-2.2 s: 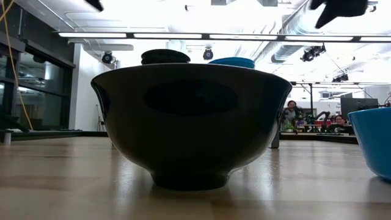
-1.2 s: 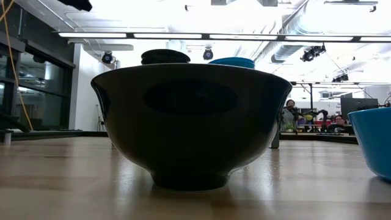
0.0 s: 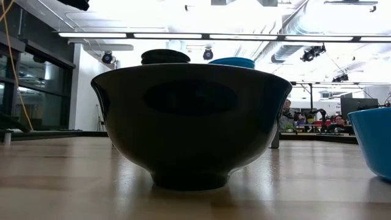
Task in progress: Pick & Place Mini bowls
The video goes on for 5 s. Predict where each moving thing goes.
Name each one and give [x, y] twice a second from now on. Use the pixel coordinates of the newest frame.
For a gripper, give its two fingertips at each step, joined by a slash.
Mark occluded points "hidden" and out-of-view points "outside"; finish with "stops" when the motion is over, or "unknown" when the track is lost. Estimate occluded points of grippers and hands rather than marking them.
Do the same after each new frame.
robot's left gripper: [83, 6]/outside [79, 10]/[64, 2] [75, 14]/[58, 6] [72, 15]/[54, 6] [70, 15]/[52, 7] [66, 17]/[48, 9] [66, 17]/[48, 9] [69, 13]/[50, 5] stops

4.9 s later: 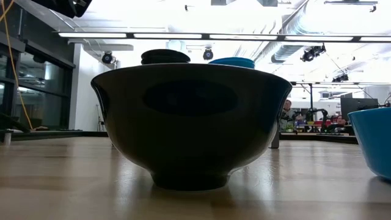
black mini bowl: hidden hidden hidden [307, 32] [269, 23] [240, 22] [230, 19] [231, 21] [233, 22] [233, 24] [232, 26]
robot's left gripper: [69, 13]/[50, 4] [69, 13]/[50, 4] [76, 2]/outside [93, 3]/outside outside outside outside [205, 4]/outside [199, 13]/[206, 7] [201, 12]/[207, 7] [205, 15]/[210, 10]
robot's right gripper: outside outside outside [344, 15]/[344, 15] [298, 14]/[298, 14] [263, 25]/[263, 25] [252, 24]/[252, 24] [252, 24]/[252, 24] [254, 25]/[254, 25] [254, 26]/[254, 26] [256, 28]/[256, 28]

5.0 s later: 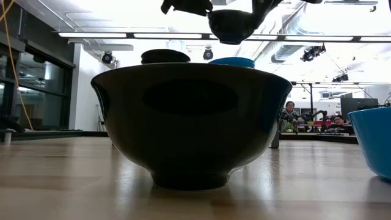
black mini bowl: [232, 26] [233, 27] [233, 29] [233, 32] [231, 33] [229, 34] [229, 32] [229, 32] [229, 31] [228, 30] [215, 18]
robot's left gripper: [205, 14]/[209, 10] [208, 19]/[211, 13] [209, 27]/[213, 20] [214, 39]/[218, 32] [216, 37]/[216, 36] [218, 34]/[218, 33] [218, 33]/[218, 33] [218, 33]/[218, 33] [218, 34]/[218, 34] [218, 34]/[218, 34] [209, 17]/[209, 17]
robot's right gripper: [256, 28]/[256, 28] [257, 29]/[257, 29] [256, 28]/[256, 28] [257, 28]/[257, 28] [253, 27]/[253, 27] [250, 26]/[250, 26] [253, 25]/[247, 22] [255, 21]/[249, 18] [262, 20]/[256, 18] [270, 20]/[257, 16] outside

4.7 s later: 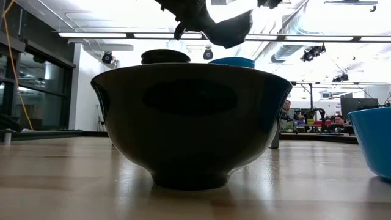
black mini bowl: [228, 30] [205, 14] [173, 18] [164, 24] [160, 33] [162, 45] [165, 54] [167, 58] stops
robot's left gripper: [217, 31]/[217, 31] [196, 18]/[196, 18] [172, 25]/[172, 25] [160, 31]/[160, 31] [159, 45]/[159, 45] [159, 54]/[159, 54] [163, 57]/[163, 57] [167, 61]/[167, 61] stops
robot's right gripper: [271, 12]/[260, 9] outside outside/[292, 1] [302, 31]/[306, 34] [302, 53]/[308, 55] [301, 54]/[306, 56] [297, 52]/[302, 55] [294, 51]/[300, 54] stops

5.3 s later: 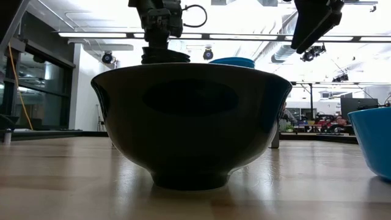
robot's left gripper: [165, 62]/[166, 61] [166, 63]/[166, 60] [167, 64]/[167, 56] [167, 61]/[167, 53] [178, 32]/[176, 23] [192, 16]/[188, 11] [183, 31]/[182, 29] [165, 48]/[165, 46] [158, 59]/[158, 57] [160, 35]/[161, 32] [153, 18]/[152, 14]
robot's right gripper: [294, 50]/[299, 54] [293, 50]/[298, 54] [293, 50]/[298, 54] [292, 51]/[298, 55] [293, 51]/[299, 56] [299, 54]/[306, 57] [303, 55]/[309, 58] [301, 55]/[308, 58] [297, 53]/[305, 57] [296, 52]/[303, 57] [304, 49]/[307, 56]

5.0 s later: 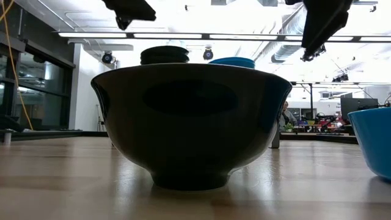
blue mini bowl: [390, 144] [390, 144] [390, 144] [390, 144] [390, 144] [390, 144] [386, 109] [381, 65] [375, 21] [321, 13] [280, 16]
robot's left gripper: [153, 18]/[152, 14] outside [75, 1]/outside [49, 8]/[39, 1] [43, 16]/[32, 9] [39, 20]/[28, 12] [39, 25]/[28, 18] [37, 28]/[26, 20] [36, 28]/[24, 20] [43, 38]/[33, 32] [51, 43]/[43, 37]
robot's right gripper: [304, 49]/[307, 56] [327, 31]/[334, 46] [383, 26]/outside outside outside outside outside outside outside [336, 28]/[336, 28] [298, 42]/[298, 42]

